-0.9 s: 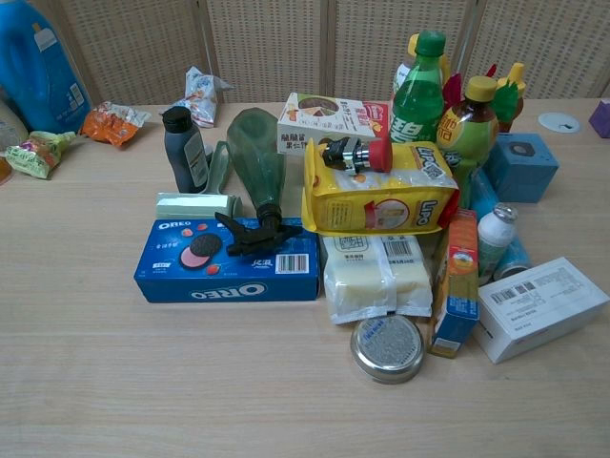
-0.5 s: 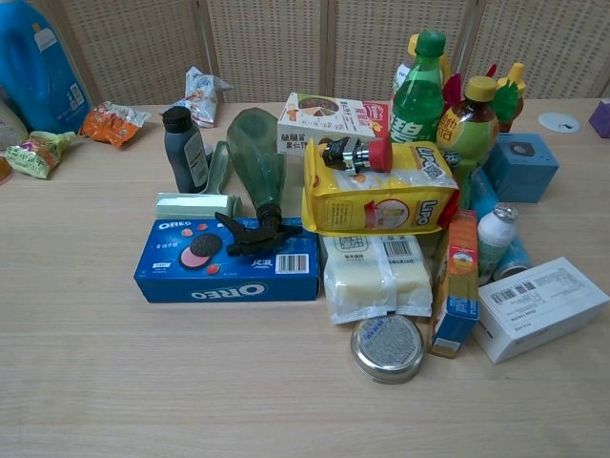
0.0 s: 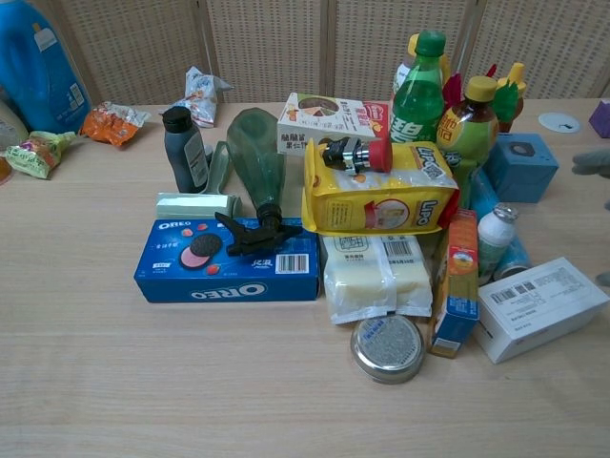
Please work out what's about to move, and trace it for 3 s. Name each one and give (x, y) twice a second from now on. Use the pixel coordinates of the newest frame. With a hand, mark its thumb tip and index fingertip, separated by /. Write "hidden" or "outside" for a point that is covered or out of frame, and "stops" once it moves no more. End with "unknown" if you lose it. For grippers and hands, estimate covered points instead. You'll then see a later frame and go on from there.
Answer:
small white and green bottle: (493, 242) (493, 242) (492, 242) (493, 239) (516, 238) (549, 204) (579, 155)
robot hand: (597, 279)/(574, 158) (531, 282)/(517, 180) (500, 281)/(491, 192) (479, 271)/(478, 193) (498, 243)/(512, 196) (535, 186)/(557, 165) (573, 127)/(594, 115)

